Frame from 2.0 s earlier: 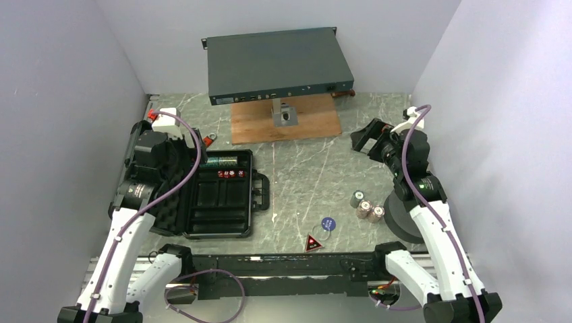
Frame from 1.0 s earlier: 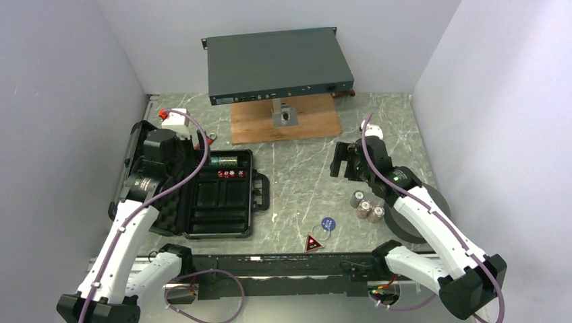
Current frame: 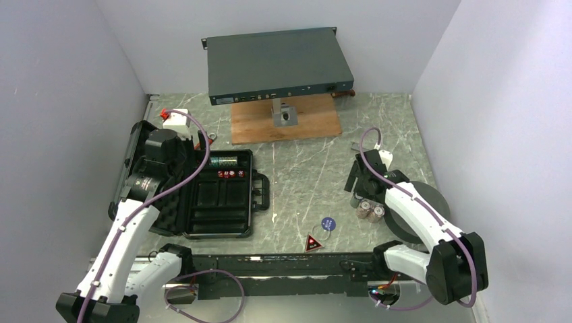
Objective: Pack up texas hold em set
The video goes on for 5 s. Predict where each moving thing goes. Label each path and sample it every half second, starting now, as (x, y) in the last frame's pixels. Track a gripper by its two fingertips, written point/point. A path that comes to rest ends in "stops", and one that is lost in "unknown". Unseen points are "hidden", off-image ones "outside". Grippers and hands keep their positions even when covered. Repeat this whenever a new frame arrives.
dark green poker chip stack: (357, 199) (357, 199) (355, 200) (354, 199) (338, 189) (337, 189) (337, 190) (334, 190) (315, 184) (298, 185) (282, 195)
left gripper: (163, 131)/(201, 133) (162, 131)/(200, 133) (162, 131)/(199, 133) (162, 131)/(199, 133) (162, 131)/(199, 133) (162, 131)/(199, 133) (162, 131)/(199, 133) (169, 132)/(206, 135) (209, 144)/(234, 162) (240, 160)/(256, 184) (258, 181)/(265, 205)
right gripper: (346, 190)/(364, 198) (346, 192)/(364, 199) (349, 195)/(362, 199) (348, 194)/(361, 199) (332, 184)/(345, 187) (330, 184)/(346, 187) (331, 185)/(344, 187) (331, 186)/(342, 188) (315, 179)/(322, 185) (301, 179)/(307, 186) (285, 188)/(290, 195)

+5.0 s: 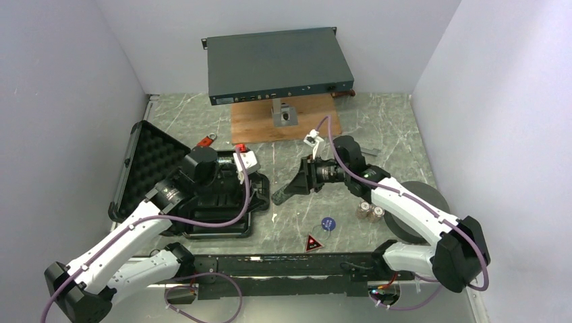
dark green poker chip stack: (281, 196) (272, 199) (270, 200) (268, 198) hidden hidden hidden hidden hidden hidden hidden
left gripper: (260, 183)/(265, 207) (266, 187)/(270, 212) (266, 189)/(269, 211) (266, 191)/(270, 205) (263, 188)/(268, 201) (254, 185)/(260, 196) (236, 183)/(242, 194) (217, 178)/(222, 189) (208, 174)/(212, 185) (206, 172)/(208, 184) (204, 169)/(205, 182)
right gripper: (283, 189)/(289, 195) (275, 191)/(280, 197) (272, 192)/(277, 198) (269, 190)/(276, 196) (270, 185)/(280, 192) (275, 189)/(292, 197) (281, 185)/(300, 196) (286, 187)/(305, 200) (289, 190)/(309, 203) (291, 192)/(311, 205) (293, 193)/(313, 207)

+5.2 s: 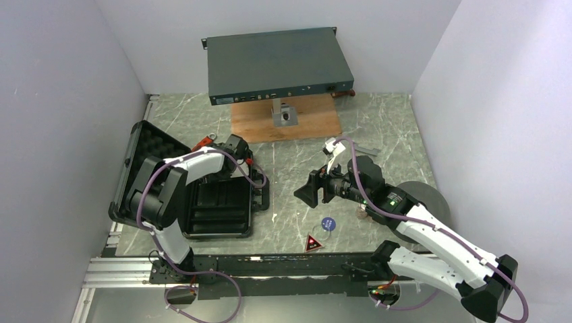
left gripper: (203, 169)/(204, 181) (205, 169)/(205, 183) (206, 170)/(207, 185) (203, 151)/(215, 175) (194, 135)/(222, 158) (184, 133)/(221, 151) (189, 129)/(225, 152) (197, 131)/(232, 158) (201, 132)/(237, 160) stops
right gripper: (294, 194)/(314, 208) (294, 194)/(314, 208) (294, 194)/(314, 208) (292, 194)/(310, 207) (285, 192)/(302, 202) (283, 189)/(297, 197) (296, 196)/(311, 199) (312, 209)/(328, 208) (314, 217)/(332, 214) (314, 223)/(335, 222) (313, 227)/(336, 228)

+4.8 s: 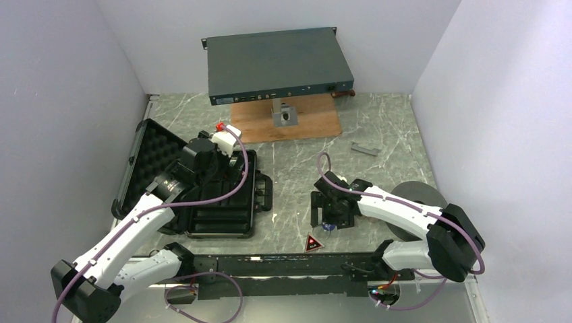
clear round dealer button: (321, 232) (321, 232) (321, 232) (321, 232) (322, 231) (319, 227) (306, 214) (305, 210) (292, 195) (272, 184) (250, 183)
blue small blind button: (328, 224) (328, 224) (328, 224) (328, 224) (327, 224) (323, 221) (309, 207) stops
left gripper: (202, 132)/(239, 161) (205, 133)/(240, 161) (205, 133)/(240, 161) (205, 134)/(241, 162) (206, 134)/(241, 162) (206, 134)/(241, 162) (205, 134)/(241, 162) (202, 133)/(239, 161) (183, 134)/(223, 157) (162, 137)/(212, 148) (156, 139)/(206, 151)
right gripper: (314, 227)/(337, 228) (312, 227)/(335, 228) (311, 229)/(334, 230) (312, 230)/(333, 231) (314, 230)/(332, 230) (311, 227)/(328, 226) (298, 213)/(315, 211) (297, 209)/(314, 207) (285, 194)/(301, 192) (266, 184)/(280, 181) (243, 182)/(258, 180)

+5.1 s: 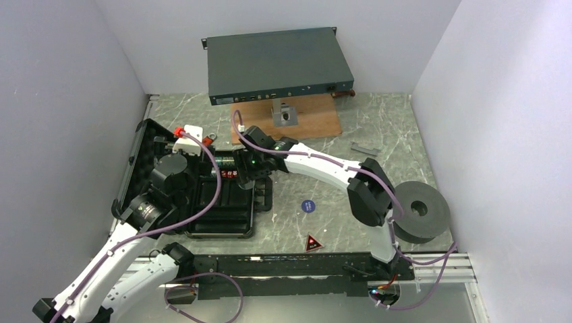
clear round dealer button: (247, 183) (239, 185) (237, 192) stops
right gripper: (240, 182)/(254, 179) (232, 184)/(247, 181) (229, 192)/(245, 190) (229, 195)/(244, 192) (228, 196)/(245, 194) (226, 196)/(245, 193) (225, 195)/(245, 193) (224, 195)/(246, 193) (225, 195)/(247, 192) (228, 192)/(249, 190) (239, 180)/(262, 173)

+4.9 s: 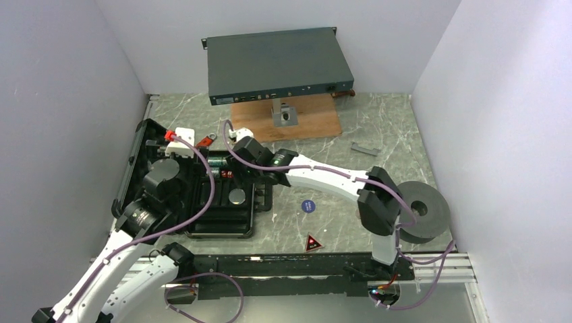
left gripper: (147, 142)/(198, 153) (168, 138)/(208, 162) (225, 143)/(251, 177) (255, 160)/(274, 192) (283, 178)/(295, 206) (304, 193)/(312, 218) (305, 196)/(313, 219) (305, 197)/(313, 218) stops
right gripper: (234, 181)/(255, 181) (265, 172)/(301, 132) (303, 161)/(346, 131) (313, 158)/(351, 142) (321, 155)/(351, 153) (328, 152)/(350, 160) stops

